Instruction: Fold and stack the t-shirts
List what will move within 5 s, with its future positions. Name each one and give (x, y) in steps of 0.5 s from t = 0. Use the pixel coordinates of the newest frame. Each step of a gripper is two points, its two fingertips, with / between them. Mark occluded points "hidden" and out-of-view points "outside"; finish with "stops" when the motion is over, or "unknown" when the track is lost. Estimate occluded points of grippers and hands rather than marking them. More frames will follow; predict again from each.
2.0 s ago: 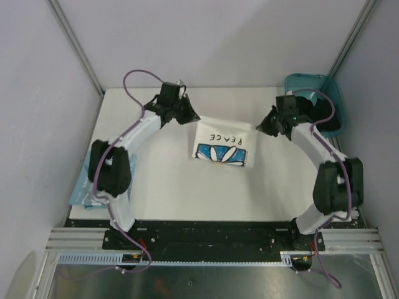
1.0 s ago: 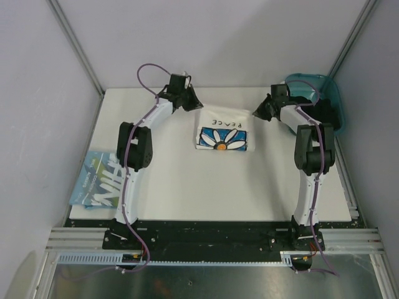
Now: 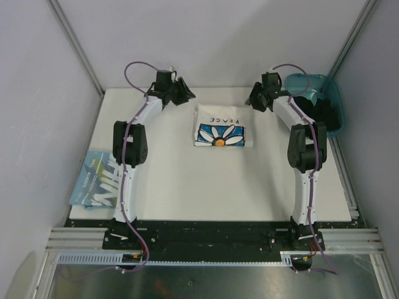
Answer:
white t-shirt with daisy print: (223, 126) (223, 126) (223, 126) (223, 126) (223, 126) (223, 126) (223, 126) (224, 127) (228, 131) (235, 137) (236, 138)
robot's left gripper: (190, 100)/(195, 97) (200, 107)/(205, 104) (200, 106)/(200, 106) (193, 107)/(193, 107) (192, 110)/(195, 109) (187, 120)/(191, 118) (192, 142)/(196, 140) (184, 149)/(188, 147) (146, 150)/(153, 146) (129, 159)/(137, 156) (130, 162)/(134, 161)
robot's right gripper: (247, 103)/(254, 107) (246, 104)/(249, 106) (245, 106)/(249, 107) (248, 106)/(257, 110) (248, 99)/(259, 104) (255, 122)/(265, 127) (251, 140)/(257, 143) (250, 143)/(251, 144) (259, 147)/(259, 147) (263, 158)/(263, 158) (263, 158)/(263, 158)

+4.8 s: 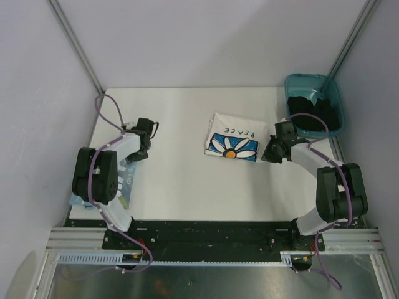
white t-shirt with daisy print: (236, 138) (236, 138) (239, 142) (243, 145) (246, 148) (246, 148) (246, 148) (245, 148) (245, 149) (243, 150) (234, 149)
blue t-shirt with white lettering: (102, 180) (105, 178) (124, 169) (144, 160) (161, 151) stops
robot's left gripper: (128, 162)/(136, 160) (135, 159)/(135, 159) (162, 148)/(162, 148) (185, 134)/(185, 134) (193, 133)/(203, 130) (212, 153)/(223, 152) (209, 162)/(219, 160) (212, 164)/(222, 161) (217, 164)/(222, 162) (214, 166)/(214, 166) (206, 166)/(206, 166)
robot's right gripper: (263, 159)/(263, 159) (264, 159)/(264, 159) (269, 166)/(269, 166) (275, 172)/(276, 172) (272, 146)/(283, 152) (273, 141)/(283, 148) (272, 142)/(282, 148) (271, 141)/(281, 147) (271, 141)/(281, 147) (268, 140)/(278, 146) (258, 138)/(269, 143)

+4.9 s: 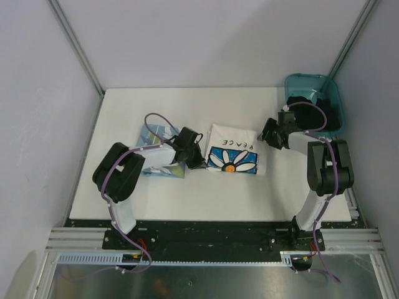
white t-shirt with daisy print: (234, 149) (233, 148) (231, 150) (229, 148) (231, 143) (218, 136) (191, 136) (169, 142) (160, 147) (159, 149) (159, 151)
robot's left gripper: (206, 166)/(206, 166) (205, 166)/(205, 166) (203, 162)/(203, 162) (205, 152)/(205, 152) (205, 146)/(205, 146) (193, 135)/(193, 135) (159, 142)/(159, 142) (135, 152)/(135, 152) (129, 157)/(129, 157) (126, 162)/(126, 162) (123, 174)/(128, 169)
robot's right gripper: (259, 138)/(269, 144) (257, 138)/(261, 140) (256, 142)/(256, 142) (252, 138)/(252, 138) (252, 130)/(252, 130) (242, 120)/(242, 120) (212, 116)/(212, 116) (189, 125)/(189, 125) (182, 127)/(182, 127) (182, 132)/(182, 132) (185, 133)/(193, 134)

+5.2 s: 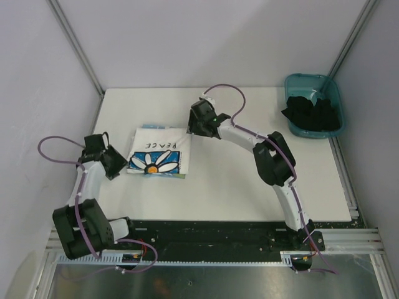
white t-shirt with daisy print: (159, 151) (159, 151) (159, 151) (159, 151) (159, 151) (159, 151) (159, 151) (158, 152) (143, 165) (129, 178) (126, 182)
blue t-shirt with white lettering: (161, 151) (161, 151) (161, 151) (161, 151) (161, 151) (161, 151) (161, 151) (160, 152) (144, 164) (130, 176) (127, 178)
robot's left gripper: (119, 173)/(126, 165) (132, 153)/(133, 152) (134, 165)/(135, 164) (126, 164)/(129, 161) (170, 123)/(182, 121) (184, 121)/(198, 128) (182, 127)/(194, 134) (179, 133)/(191, 141) (163, 147)/(175, 154) (144, 158)/(158, 166) (154, 143)/(172, 150)
robot's right gripper: (189, 131)/(199, 133) (192, 146)/(200, 147) (183, 169)/(188, 170) (186, 162)/(192, 163) (220, 139)/(227, 142) (236, 137)/(243, 140) (235, 139)/(242, 142) (235, 143)/(243, 146) (238, 152)/(245, 155) (237, 152)/(244, 155) (239, 149)/(247, 153)

